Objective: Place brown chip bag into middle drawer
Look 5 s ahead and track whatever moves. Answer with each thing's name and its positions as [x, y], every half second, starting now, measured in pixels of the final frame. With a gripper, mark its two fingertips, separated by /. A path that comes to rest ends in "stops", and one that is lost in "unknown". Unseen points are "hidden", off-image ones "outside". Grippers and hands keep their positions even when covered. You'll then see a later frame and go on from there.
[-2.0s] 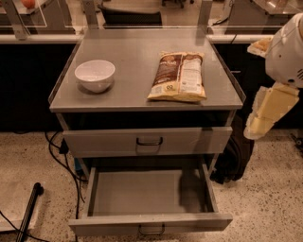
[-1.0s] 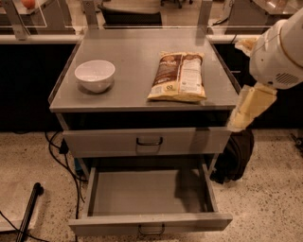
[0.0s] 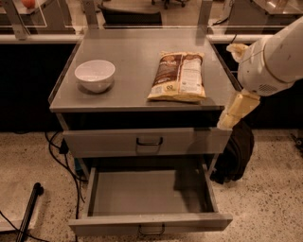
robot gripper with yellow fingers: [227, 48]/[220, 127] [213, 66]/[207, 113] [204, 70]/[199, 111] [198, 69]/[192, 113] [188, 71]/[182, 111] [190, 73]/[184, 112] [192, 75]/[186, 112] [192, 82]/[189, 99] [191, 84]/[189, 97] [191, 84]/[188, 101] [190, 83]/[187, 105]

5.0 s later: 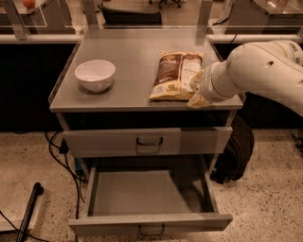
brown chip bag: [178, 77] [179, 76] [179, 76] [178, 75] [177, 73] [178, 71] [178, 72] [176, 78] [180, 89] [185, 100] [190, 114]
robot gripper with yellow fingers: [190, 83]/[187, 105] [191, 85]/[189, 94] [190, 85]/[188, 93] [190, 78]/[189, 87] [191, 63]/[189, 72] [192, 53]/[190, 63] [192, 53]/[191, 63] [190, 56]/[189, 66] [194, 56]/[194, 67] [199, 56]/[200, 68] [205, 62]/[206, 76]

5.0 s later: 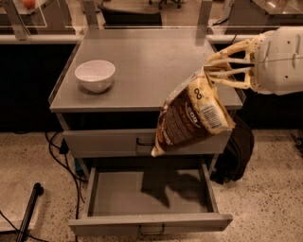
brown chip bag: [190, 114] [200, 134] [201, 152] [198, 164] [200, 165] [197, 173] [194, 181] [190, 180] [180, 180] [171, 179] [164, 181]
robot gripper with yellow fingers: [205, 62]/[206, 76] [211, 83]/[214, 96] [209, 107]/[212, 117] [206, 124]/[209, 133] [208, 126]/[211, 135] [206, 138]/[208, 147] [204, 151]/[205, 160] [200, 152]/[202, 160] [190, 153]/[192, 161] [180, 154]/[181, 162] [171, 157]/[172, 165]

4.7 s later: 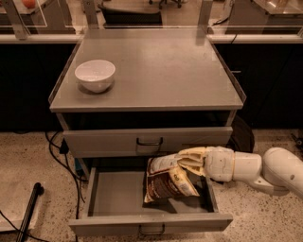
brown chip bag: [168, 179] [161, 182] [155, 185] [150, 188] [150, 192] [151, 195] [153, 194] [154, 194] [155, 193] [156, 192] [158, 191]
robot gripper with yellow fingers: [177, 155]/[178, 162] [168, 159]/[169, 166] [158, 163]/[160, 170] [152, 167]/[154, 173] [156, 170]/[158, 175] [161, 172]/[163, 177] [165, 174]/[166, 178] [168, 175]/[169, 178] [169, 175]/[171, 179] [172, 174]/[174, 179] [175, 174]/[177, 179]

